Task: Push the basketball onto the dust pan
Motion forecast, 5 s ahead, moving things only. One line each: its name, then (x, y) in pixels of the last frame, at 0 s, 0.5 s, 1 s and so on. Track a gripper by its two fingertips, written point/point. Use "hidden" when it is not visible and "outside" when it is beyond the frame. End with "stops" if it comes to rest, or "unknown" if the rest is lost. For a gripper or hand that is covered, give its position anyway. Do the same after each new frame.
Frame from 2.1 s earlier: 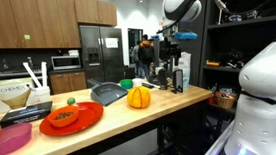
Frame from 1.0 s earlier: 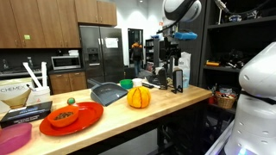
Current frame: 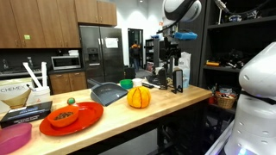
gripper: (176, 67)/(166, 69) (175, 67)/(166, 69) (177, 68)/(170, 71) (177, 70)/(174, 71) (163, 76)/(160, 78) (164, 75)/(161, 77) (154, 87)/(147, 89) (154, 92)/(146, 98) (154, 86)/(147, 94) (151, 89)/(145, 98) (142, 87)/(135, 95)

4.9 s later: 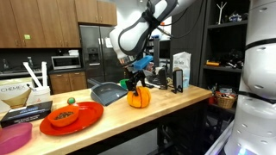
orange plush basketball: (139, 97) (139, 97) (139, 97) (139, 97) (139, 97) (139, 97) (137, 97) (129, 96) (121, 94) (115, 93) (115, 93)
gripper: (144, 88)/(137, 96) (135, 83)/(126, 90) (137, 82)/(128, 90) (147, 81)/(138, 89) (161, 89)/(152, 98) (163, 98)/(156, 107) (151, 99)/(145, 108) (133, 94)/(125, 101) (125, 90)/(117, 97) stops

